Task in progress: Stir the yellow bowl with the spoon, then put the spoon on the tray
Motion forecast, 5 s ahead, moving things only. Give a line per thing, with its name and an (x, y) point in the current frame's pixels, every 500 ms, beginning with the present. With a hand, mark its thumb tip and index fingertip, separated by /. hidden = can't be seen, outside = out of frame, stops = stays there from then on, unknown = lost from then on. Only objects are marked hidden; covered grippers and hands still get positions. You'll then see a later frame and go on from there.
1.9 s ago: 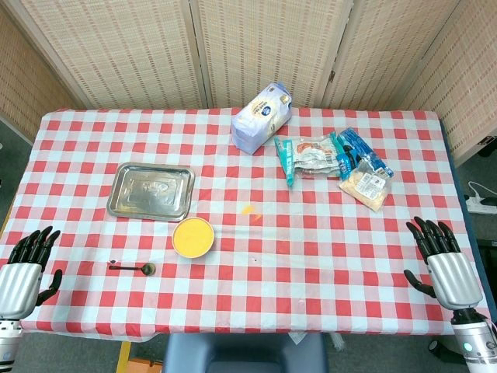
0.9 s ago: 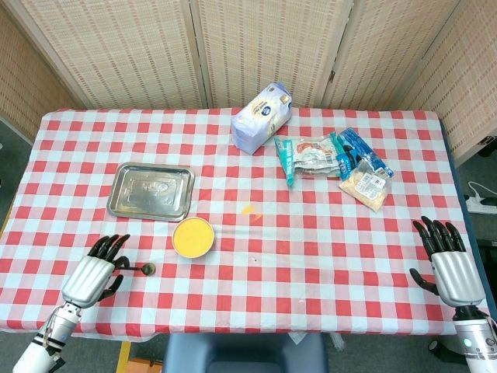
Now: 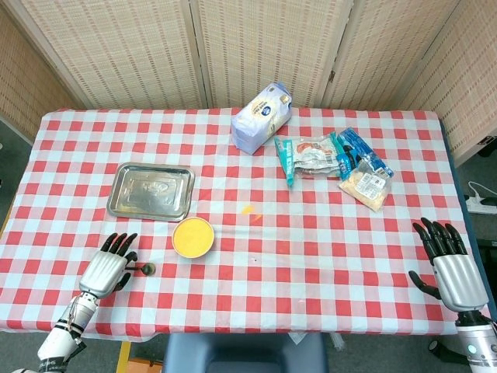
black spoon: (134, 269) (134, 269) (134, 269) (134, 269) (134, 268) (130, 267) (133, 260) (148, 245) (175, 236) (184, 228) (184, 226)
left robot hand: (129, 274)/(136, 259) (133, 272)/(138, 258) (134, 270)/(137, 260) (134, 269)/(137, 260) (133, 268)/(136, 260) (130, 267)/(132, 260) (132, 259)/(134, 251) (144, 243)/(146, 235) (173, 233)/(176, 225) (182, 225)/(186, 215) (177, 226)/(186, 202)

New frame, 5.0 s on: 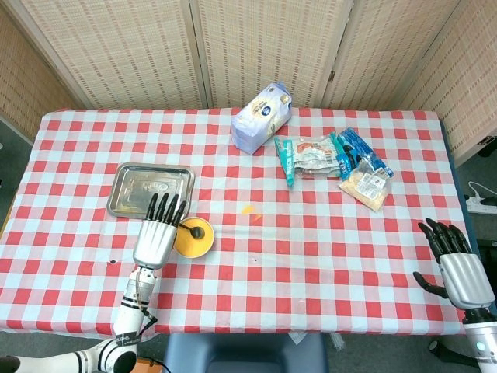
left robot hand: (177, 226)/(186, 202) (141, 244)/(148, 207) (150, 240)/(159, 219) (159, 220)/(166, 210) (165, 221)/(175, 206) (167, 219)/(173, 210) (163, 219)/(167, 213) (159, 219)/(163, 214) (158, 220)/(161, 214) (158, 221)/(162, 215) (163, 224)/(167, 217)
right robot hand: (415, 273)/(419, 224) (408, 278)/(412, 228) stops

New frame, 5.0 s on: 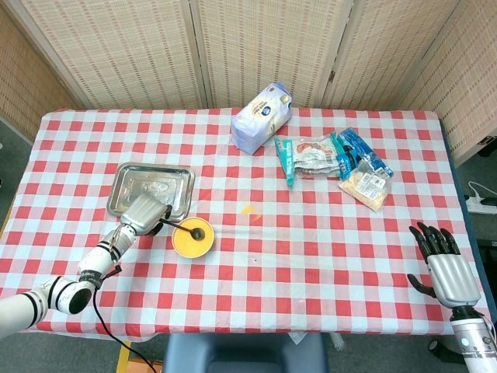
black spoon: (183, 228) (183, 228) (182, 227) (182, 230) (181, 231) (181, 231) (181, 231) (180, 232) (179, 235) (176, 235) (174, 228)
left robot hand: (163, 224)/(167, 217) (164, 224)/(166, 218) (162, 225)/(164, 220) (159, 227)/(162, 221) (157, 226)/(165, 215) (156, 232)/(164, 221) (158, 230)/(163, 224) (157, 230)/(160, 225) (156, 230)/(159, 226) (154, 230)/(157, 225) (149, 224)/(152, 219)

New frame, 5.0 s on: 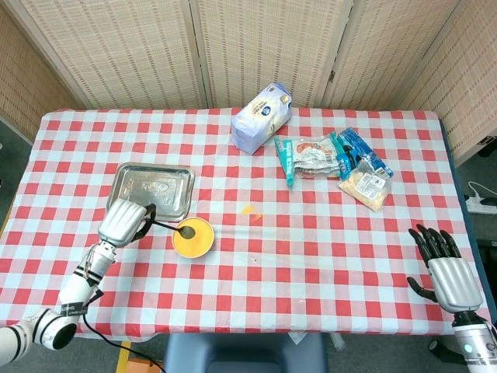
left robot hand: (149, 224)/(152, 219) (145, 219)/(148, 211) (148, 227)/(152, 218) (154, 230)/(159, 221) (158, 221)/(162, 212) (156, 221)/(160, 212) (157, 231)/(161, 222) (158, 218)/(162, 209) (161, 218)/(165, 208) (160, 221)/(164, 212) (161, 225)/(165, 217)

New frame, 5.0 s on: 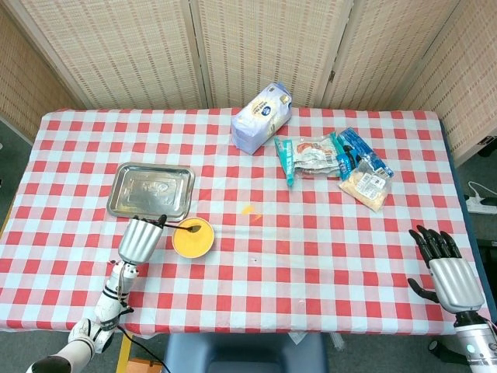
black spoon: (181, 227) (175, 234) (172, 221) (174, 228) (170, 236) (171, 239) (174, 230) (177, 228) (176, 238) (173, 229) (168, 221)
left robot hand: (161, 225)/(165, 217) (153, 228)/(157, 220) (151, 217)/(155, 207) (152, 225)/(156, 216) (147, 230)/(151, 221) (149, 234)/(153, 225) (152, 224)/(156, 215) (153, 223)/(157, 213) (154, 232)/(158, 223) (149, 225)/(153, 215) (144, 218)/(147, 209)

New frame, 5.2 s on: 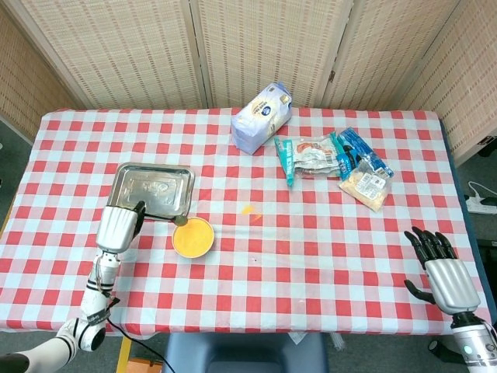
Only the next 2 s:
black spoon: (165, 218) (165, 195) (162, 189) (158, 192) (158, 194)
left robot hand: (142, 215)/(144, 207) (143, 194)/(144, 185) (142, 189)/(143, 180) (143, 190)/(146, 162) (147, 203)/(151, 166)

